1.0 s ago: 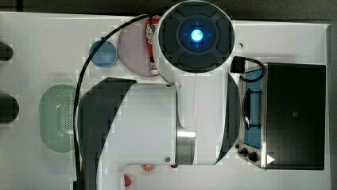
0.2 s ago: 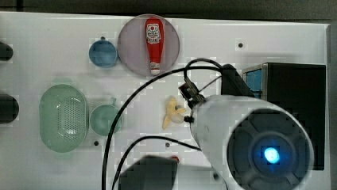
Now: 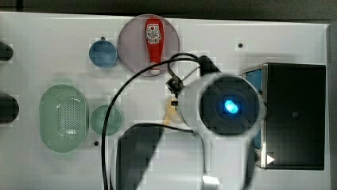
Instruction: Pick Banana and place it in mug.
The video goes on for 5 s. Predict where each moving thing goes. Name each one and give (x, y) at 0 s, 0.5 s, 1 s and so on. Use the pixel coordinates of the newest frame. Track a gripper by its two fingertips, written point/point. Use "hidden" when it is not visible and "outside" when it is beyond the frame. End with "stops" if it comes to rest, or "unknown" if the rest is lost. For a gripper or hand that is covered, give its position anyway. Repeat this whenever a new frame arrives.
yellow peeled toy banana: (173, 113) (173, 113) hidden hidden hidden hidden hidden hidden (99, 126) (98, 125) hidden
gripper: (200, 117)/(178, 91) (193, 109)/(170, 98) (191, 114)/(169, 110) (190, 118)/(170, 114) (181, 113)/(170, 112) (182, 101)/(171, 100) (184, 95)/(169, 93) (149, 100)/(132, 97) (98, 126)/(84, 123) (99, 126)/(87, 122) (117, 127)/(98, 119)

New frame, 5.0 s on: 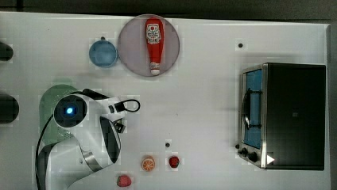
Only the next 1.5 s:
gripper: (117, 126)/(97, 117) (116, 109)/(92, 97) (147, 106)/(122, 84) (212, 116)/(186, 81)

